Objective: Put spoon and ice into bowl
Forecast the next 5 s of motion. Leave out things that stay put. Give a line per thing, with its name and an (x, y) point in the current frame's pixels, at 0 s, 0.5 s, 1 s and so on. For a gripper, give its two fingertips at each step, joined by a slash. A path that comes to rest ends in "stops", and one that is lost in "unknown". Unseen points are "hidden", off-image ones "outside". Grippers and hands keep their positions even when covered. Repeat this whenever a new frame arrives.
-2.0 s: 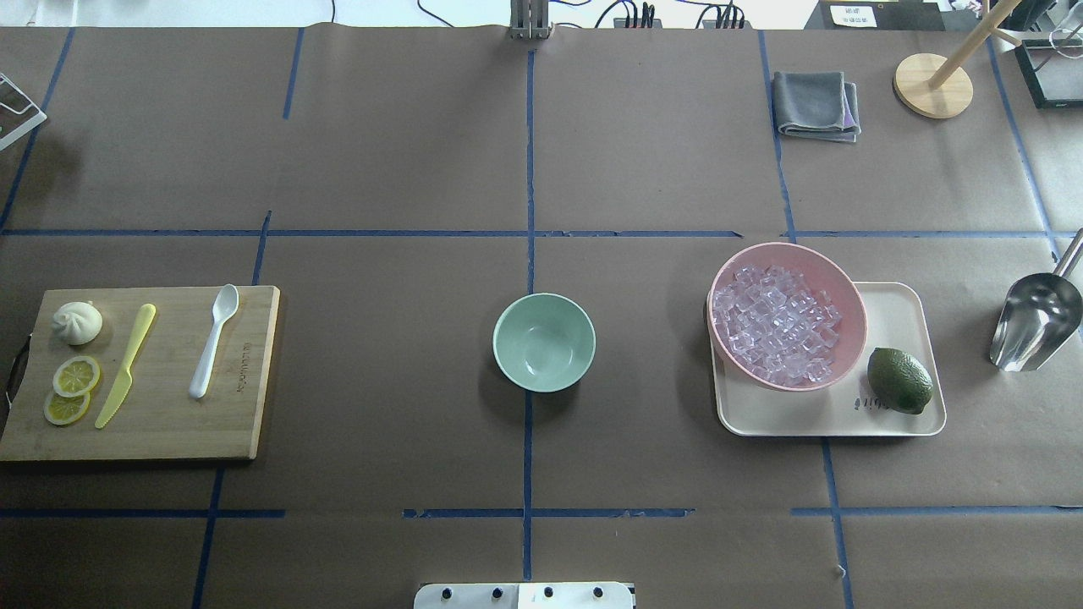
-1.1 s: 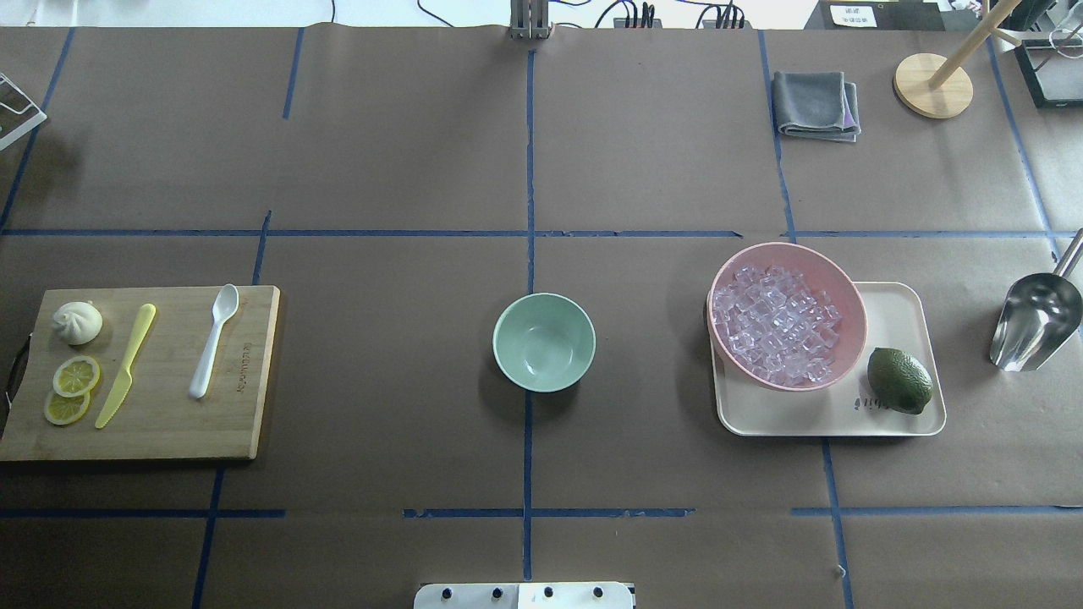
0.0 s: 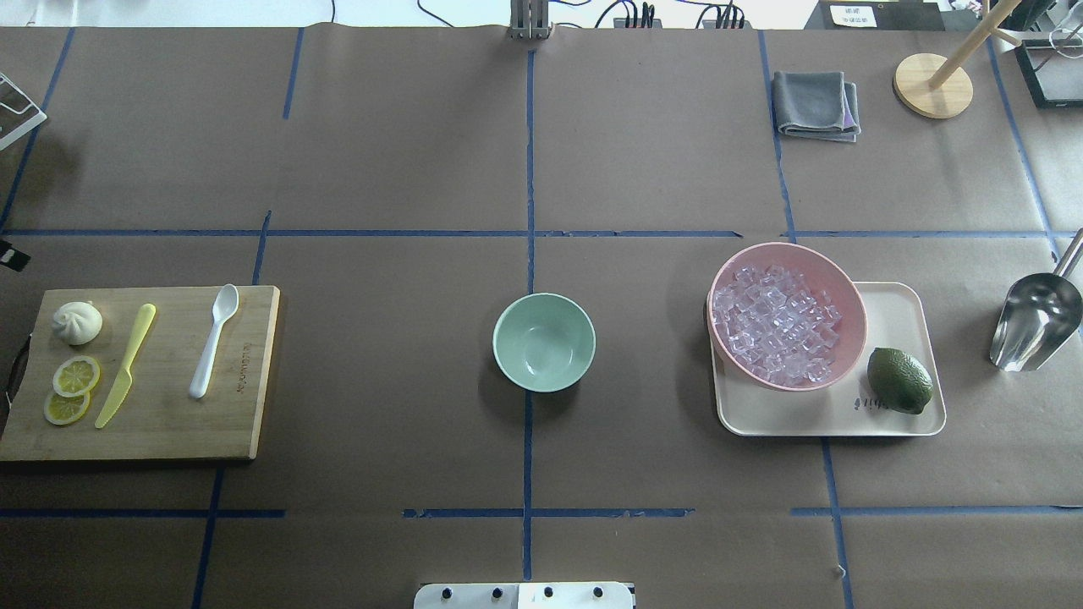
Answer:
white plastic spoon: (213, 340) (213, 340) (213, 340) (213, 340) (213, 340) (213, 340) (213, 340) (213, 340) (249, 326) (314, 315) (414, 342)
robot's left gripper: outside/(19, 264) (71, 277)/(130, 289) (153, 323)/(213, 333) (177, 346)/(235, 359) (198, 348)/(237, 358) (200, 350)/(235, 358) (199, 351)/(232, 359) (209, 355)/(221, 358) (220, 346)/(231, 349) (306, 328)/(317, 333) (402, 351)/(414, 355)

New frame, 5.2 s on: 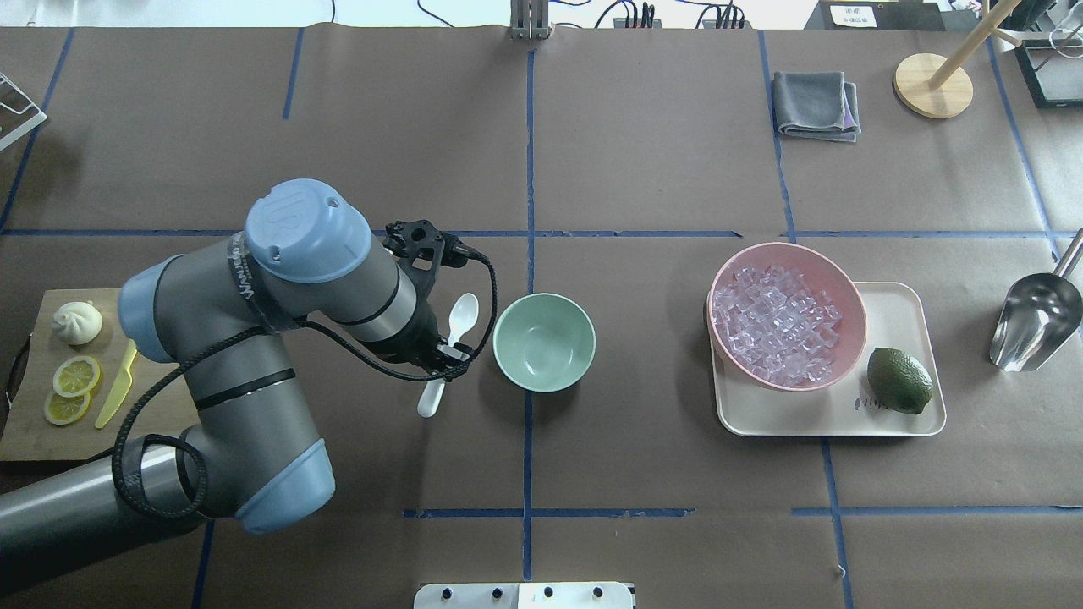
white plastic spoon: (448, 354) (522, 377) (541, 371) stops
robot's left gripper: (438, 368)/(450, 372) (521, 390)/(534, 394) (511, 382)/(559, 394) (423, 339)/(485, 353) (228, 268)/(289, 293) outside/(35, 242) outside outside stops
robot's right gripper: outside outside outside outside outside (1058, 260)/outside (914, 252)/(983, 248) (791, 289)/(857, 274) (762, 324)/(819, 298) (771, 334)/(809, 292) (775, 334)/(806, 296)

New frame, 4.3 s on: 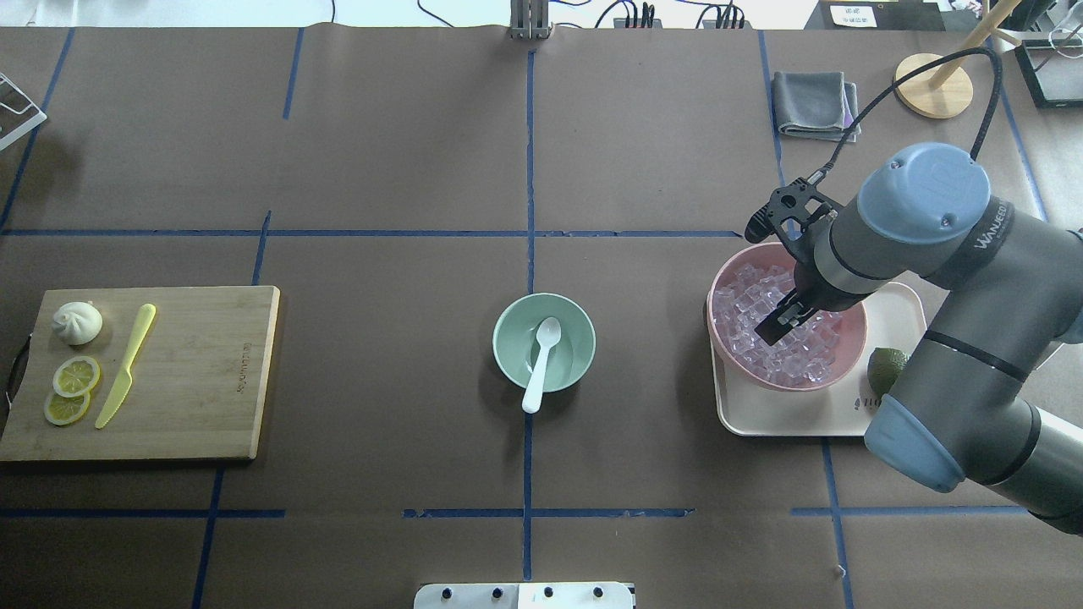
clear ice cube: (780, 330) (780, 330) (780, 330) (780, 330) (752, 307) (691, 312) (591, 338) hidden hidden (530, 354) (530, 354)
robot's right gripper: (768, 332)/(813, 293) (774, 335)/(807, 295) (775, 332)/(803, 299) (781, 321)/(792, 309) (776, 312)/(788, 301) (682, 310)/(700, 308) (574, 335)/(592, 339) (527, 342)/(545, 348) (508, 334)/(563, 349) (529, 292)/(596, 302) (674, 216)/(742, 213)

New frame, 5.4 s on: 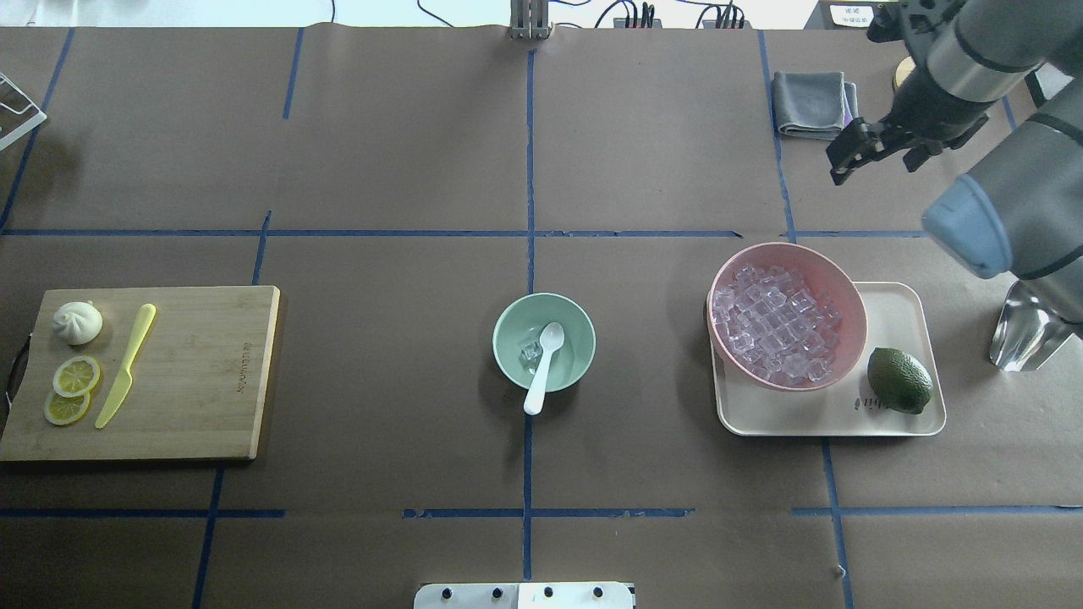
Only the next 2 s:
robot's right gripper: (840, 180)/(908, 168) (1072, 222)/outside outside outside outside

